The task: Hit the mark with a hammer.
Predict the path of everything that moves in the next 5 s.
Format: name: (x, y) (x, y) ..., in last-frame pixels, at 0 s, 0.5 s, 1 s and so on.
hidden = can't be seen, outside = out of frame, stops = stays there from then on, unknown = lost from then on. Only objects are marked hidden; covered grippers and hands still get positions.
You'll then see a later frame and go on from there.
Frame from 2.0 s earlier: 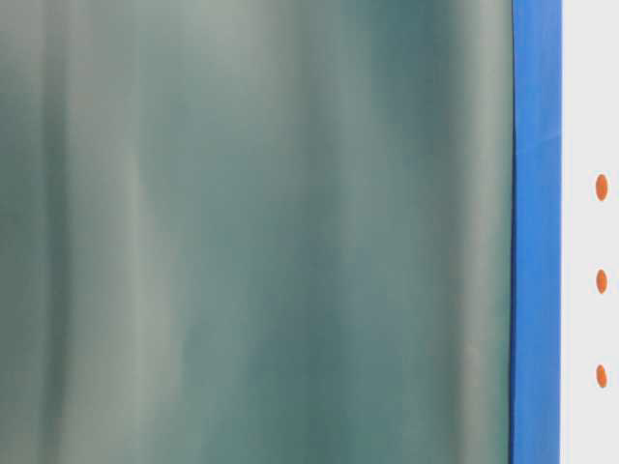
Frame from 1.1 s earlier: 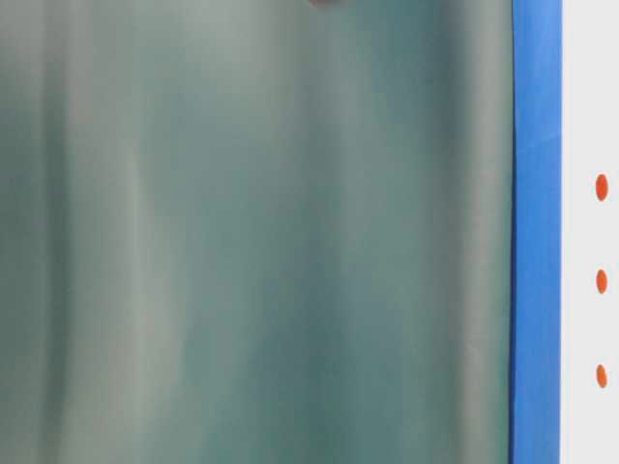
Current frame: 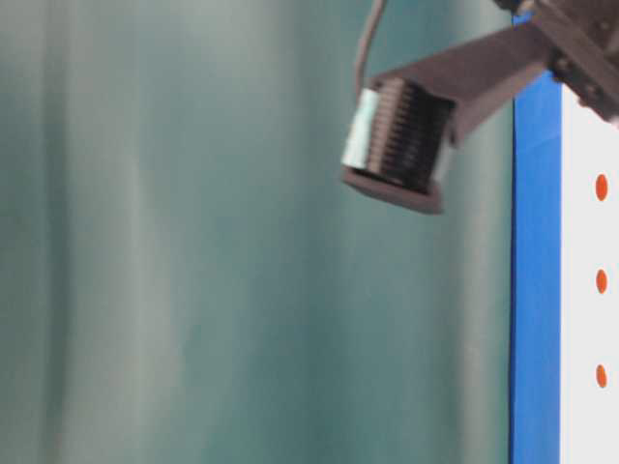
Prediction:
wooden mallet: hidden hidden hidden hidden (408, 350) (388, 311) (348, 315) (311, 319) stops
robot's left gripper: outside outside outside outside outside outside outside outside outside outside (222, 446)
robot's right gripper: outside outside outside (415, 224) (380, 245) (367, 249) (331, 258) (298, 264) stops

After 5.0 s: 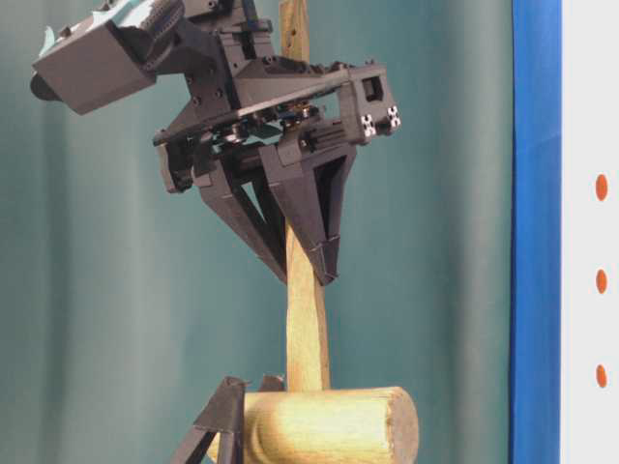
wooden mallet: (308, 319) (310, 323) (334, 336) (357, 338) (361, 333) (363, 334) (363, 334) (372, 331) (385, 314) (398, 290) (394, 280)
robot's left gripper: (223, 446) (219, 455) (228, 458) (242, 459) outside outside outside outside outside outside outside
robot's right gripper: (295, 264) (295, 264) (313, 260) (314, 234) (325, 231) (400, 260) (396, 262) (398, 261) (411, 232) (420, 200) (413, 196)

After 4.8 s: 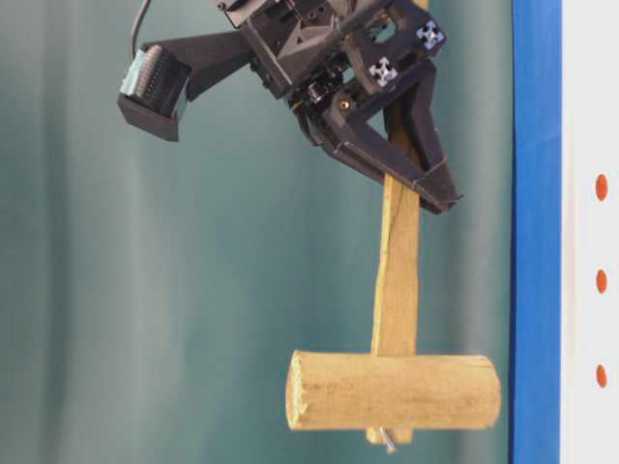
wooden mallet: (397, 284) (390, 274) (495, 277) (459, 272) (387, 216) (451, 182) (464, 167) (334, 93) (477, 91) (522, 85) (466, 129)
robot's right gripper: (421, 199) (412, 196) (517, 197) (519, 200) (393, 103) (498, 99) (523, 99) outside outside outside outside

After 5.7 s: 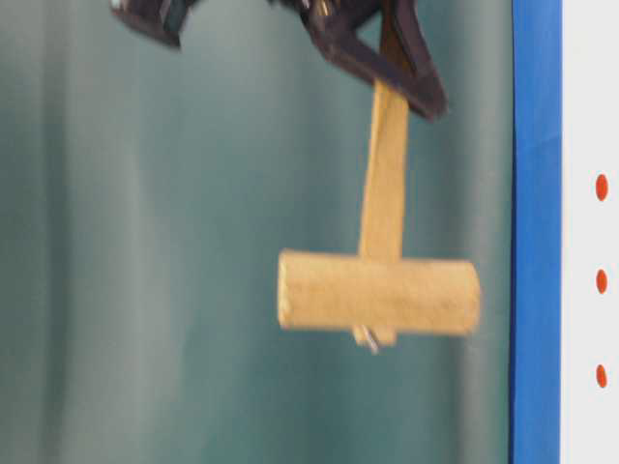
wooden mallet: (385, 192) (390, 236) (393, 251) (395, 258) (396, 259) (409, 265) (457, 287) (455, 287) (434, 282) (426, 278) (424, 276)
robot's left gripper: outside outside outside (313, 390) (325, 388) (327, 389) (342, 394) (348, 394) (339, 389) (332, 386) (332, 385)
robot's right gripper: (415, 98) (421, 176) (421, 176) (422, 176) (423, 176) (421, 176) (409, 182) (402, 183) (413, 187) (457, 202) (457, 203)

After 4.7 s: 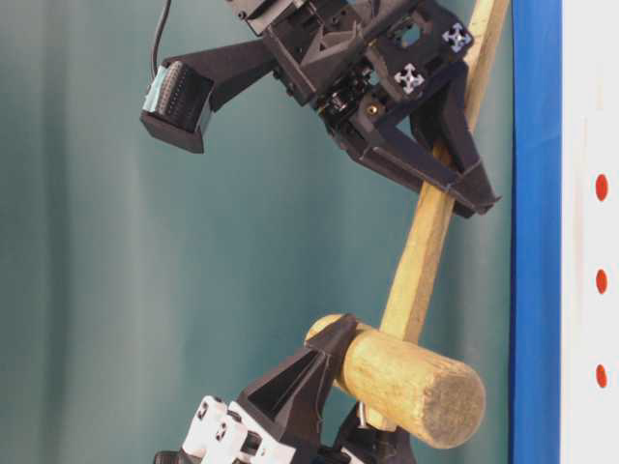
wooden mallet: (424, 276) (425, 276) (422, 232) (420, 188) (430, 158) (525, 210) (600, 314) hidden hidden hidden hidden
robot's left gripper: (331, 385) (331, 385) (326, 387) (324, 451) outside outside outside outside outside outside outside
robot's right gripper: (456, 203) (457, 202) (444, 178) (424, 73) (439, 66) (528, 55) (617, 97) outside outside outside outside

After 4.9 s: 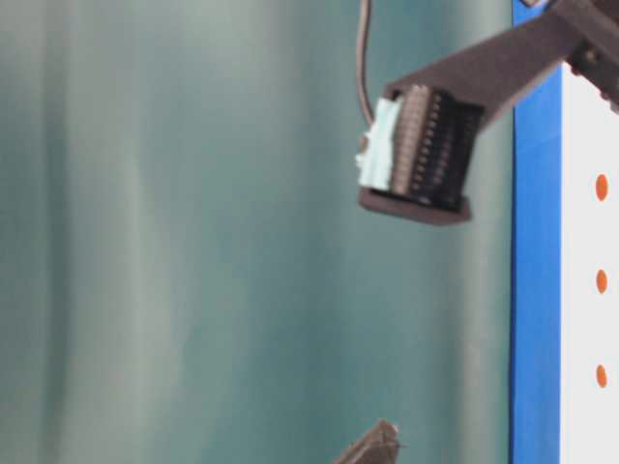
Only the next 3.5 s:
robot's right gripper: outside (563, 203) (335, 121) outside outside outside stops

